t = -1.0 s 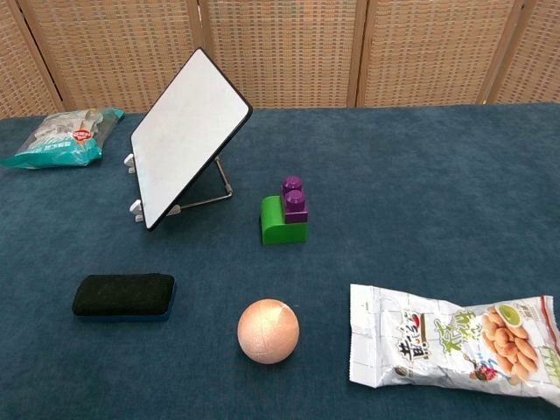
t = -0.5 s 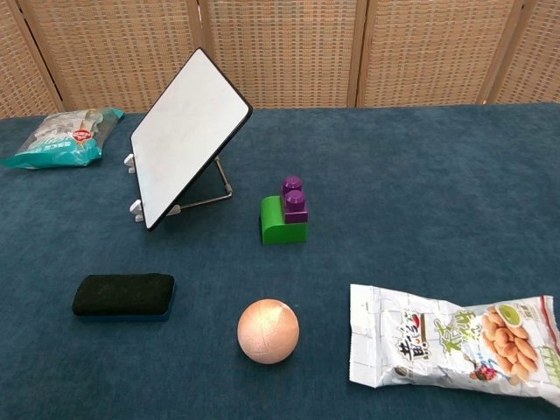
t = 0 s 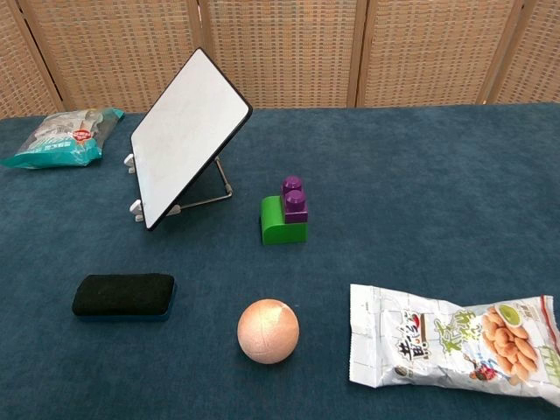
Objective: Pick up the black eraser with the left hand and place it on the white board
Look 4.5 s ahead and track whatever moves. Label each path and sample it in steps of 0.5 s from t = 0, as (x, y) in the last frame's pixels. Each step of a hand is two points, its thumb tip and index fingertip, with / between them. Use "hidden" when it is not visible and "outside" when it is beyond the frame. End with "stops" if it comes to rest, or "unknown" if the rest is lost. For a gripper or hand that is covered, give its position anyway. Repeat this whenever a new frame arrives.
black eraser: (124, 297) (124, 297) (124, 297) (120, 288) (112, 234) (118, 120) (155, 100) (177, 121) (182, 129) (183, 129)
left robot hand: outside (57, 302)/(95, 244) (113, 324)/(143, 268) (114, 313)/(136, 263) (109, 257)/(123, 211) (118, 142)/(117, 97) (158, 119)/(150, 80) (181, 138)/(171, 103) (187, 142)/(166, 78) (146, 120)/(130, 33)

